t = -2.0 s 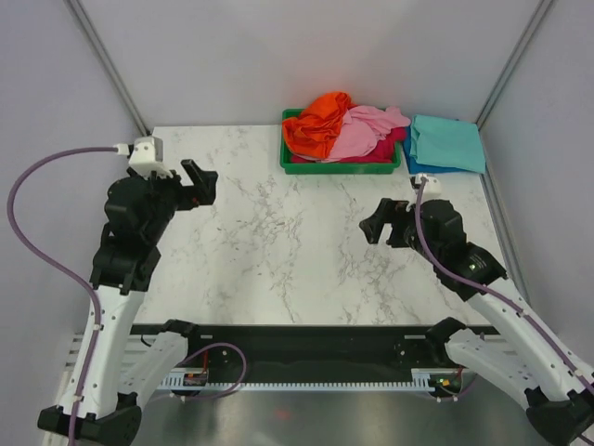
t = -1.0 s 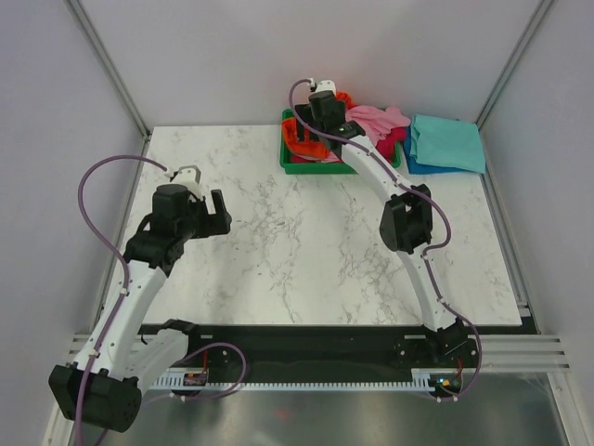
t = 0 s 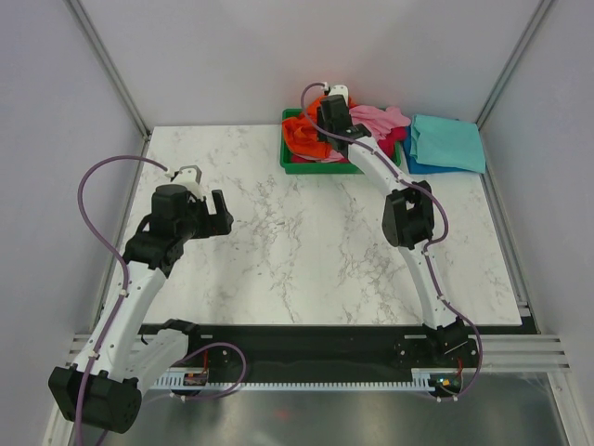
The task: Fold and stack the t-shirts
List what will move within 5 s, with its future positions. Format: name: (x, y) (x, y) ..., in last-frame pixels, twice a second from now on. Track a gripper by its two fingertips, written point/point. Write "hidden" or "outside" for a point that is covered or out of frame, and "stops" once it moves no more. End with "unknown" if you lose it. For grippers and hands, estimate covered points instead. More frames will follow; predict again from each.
orange t-shirt: (316, 125) (316, 125) (338, 112) (341, 246) (343, 251) (343, 251) (343, 251) (343, 251) (343, 251) (341, 247) (341, 241)
robot's left gripper: (200, 220)/(231, 218) (200, 220)/(231, 217) (199, 220)/(230, 217) (201, 221)/(232, 218) (214, 224)/(243, 224) (229, 238)/(256, 240) (228, 237)/(255, 239) (227, 236)/(254, 238) (227, 236)/(254, 238) (228, 239)/(256, 238) (240, 267)/(261, 257)
robot's right gripper: (324, 132)/(337, 131) (330, 132)/(330, 132) (362, 57)/(366, 57) (425, 218)/(457, 230) (369, 257)/(398, 264) (342, 303)/(369, 301) (351, 298)/(360, 297) (347, 304)/(359, 302) (356, 303)/(356, 303) (375, 270)/(375, 270) (404, 257)/(404, 257)

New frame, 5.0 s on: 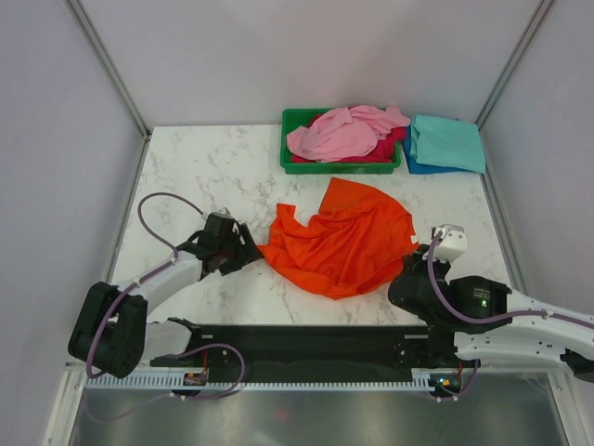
orange t-shirt: (341, 241) (341, 241) (341, 241) (340, 240) (334, 233) (306, 204) (285, 217) (294, 236) (290, 242) stops
robot's left gripper: (241, 266)/(261, 256) (234, 250)/(253, 238) (237, 255)/(258, 242) (247, 252)/(260, 243) (242, 219)/(242, 219) (132, 158)/(132, 158) (95, 132)/(95, 132) (218, 173)/(218, 173) (214, 162)/(236, 156) (202, 201)/(230, 191) (220, 253)/(245, 243)
robot's right gripper: (404, 257)/(404, 257) (403, 258)/(403, 258) (402, 258)/(402, 258) (401, 258)/(401, 258) (410, 248)/(410, 248) (482, 168)/(482, 168) (510, 103)/(510, 103) (412, 129)/(412, 129) (377, 144)/(389, 144) (377, 207)/(395, 209) (343, 270)/(360, 270)

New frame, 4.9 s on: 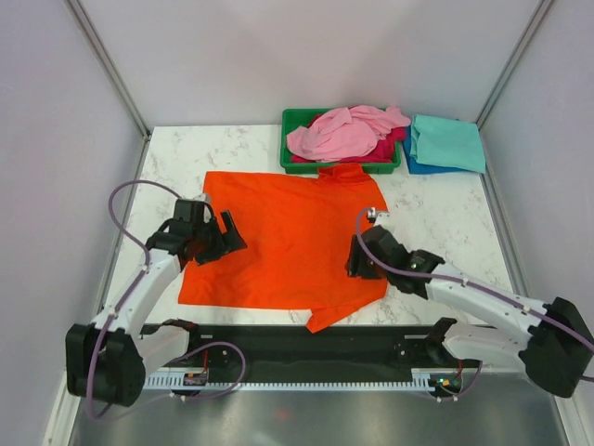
orange t-shirt: (289, 242) (289, 242) (289, 242) (289, 242) (281, 234) (283, 235) (283, 235) (283, 235) (285, 237) (297, 244) (309, 254)
robot's left gripper: (220, 255)/(244, 245) (223, 245)/(247, 238) (226, 246)/(250, 240) (228, 246)/(252, 240) (228, 245)/(251, 239) (228, 245)/(252, 240) (229, 247)/(253, 241) (230, 247)/(253, 241) (229, 247)/(252, 242) (223, 259)/(245, 248) (231, 289)/(254, 282)
robot's right gripper: (346, 267)/(363, 267) (344, 313)/(363, 311) (356, 304)/(378, 307) (369, 295)/(370, 295) (328, 236)/(333, 237) (329, 238)/(355, 238) (350, 270)/(371, 272) (349, 270)/(356, 271) (363, 275)/(363, 275) (386, 305)/(386, 305) (390, 313)/(390, 313)

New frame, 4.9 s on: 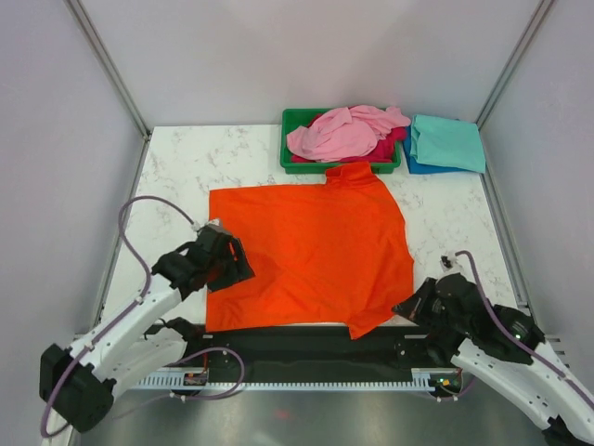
orange t-shirt: (309, 254) (309, 254) (310, 251) (313, 237) (313, 237) (313, 237) (314, 235) (313, 245) (310, 247) (310, 242) (312, 237)
robot's left gripper: (230, 282)/(252, 273) (227, 311)/(247, 306) (235, 316)/(258, 310) (236, 318)/(258, 311) (249, 322)/(264, 317) (253, 323)/(262, 320) (261, 307)/(261, 307) (226, 300)/(226, 300) (223, 302)/(223, 302) (223, 287)/(223, 287) (225, 264)/(225, 264)
robot's right gripper: (392, 310)/(392, 310) (386, 307)/(386, 307) (388, 279)/(388, 279) (428, 243)/(428, 243) (421, 249)/(421, 249) (420, 248)/(420, 248) (411, 249)/(411, 249) (405, 275)/(405, 275) (401, 274)/(401, 274) (382, 240)/(382, 240) (373, 222)/(373, 222)

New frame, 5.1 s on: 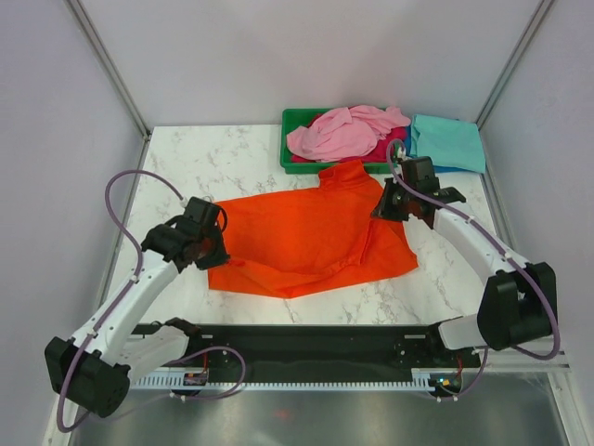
robot's left gripper: (225, 261)/(225, 261) (216, 258)/(216, 258) (213, 261)/(213, 261) (210, 263)/(210, 263) (190, 266)/(219, 252) (181, 243)/(210, 230) (192, 240)/(221, 229) (192, 241)/(221, 229) (192, 241)/(221, 230) (195, 212)/(211, 203) (201, 209)/(213, 202)
robot's right gripper: (372, 215)/(372, 215) (368, 209)/(368, 209) (372, 207)/(372, 207) (372, 207)/(372, 207) (373, 199)/(382, 201) (363, 172)/(379, 177) (349, 156)/(366, 159) (355, 162)/(359, 163) (358, 167)/(358, 167) (354, 186)/(354, 186) (352, 186)/(352, 186)

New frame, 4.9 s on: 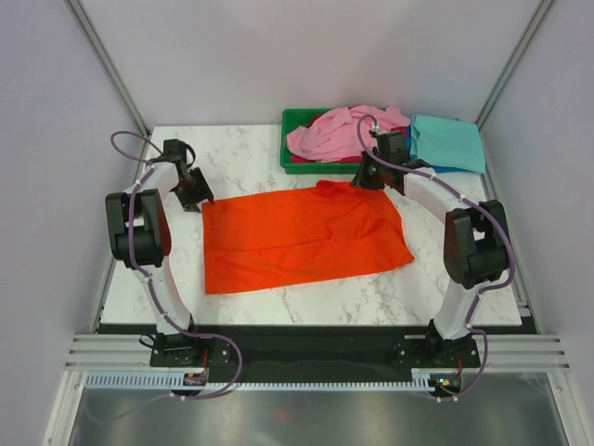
orange t-shirt: (306, 236) (306, 237) (305, 237) (305, 238) (305, 243) (306, 249) (306, 252) (305, 251) (302, 252) (288, 250) (249, 259)
robot's left gripper: (201, 210)/(214, 203) (201, 206)/(212, 199) (205, 203)/(205, 203) (207, 202)/(207, 202) (198, 212)/(198, 212) (204, 222)/(204, 222) (193, 235)/(210, 228) (186, 227)/(211, 215) (218, 255)/(242, 251) (231, 274)/(254, 270) (249, 303)/(270, 297)
robot's right gripper: (352, 185)/(352, 185) (349, 191)/(349, 191) (350, 191)/(350, 191) (359, 183)/(359, 183) (374, 202)/(374, 202) (381, 217)/(381, 217) (384, 250)/(393, 253) (378, 246)/(395, 251) (357, 242)/(374, 246) (332, 210)/(348, 212) (255, 206)/(270, 204)

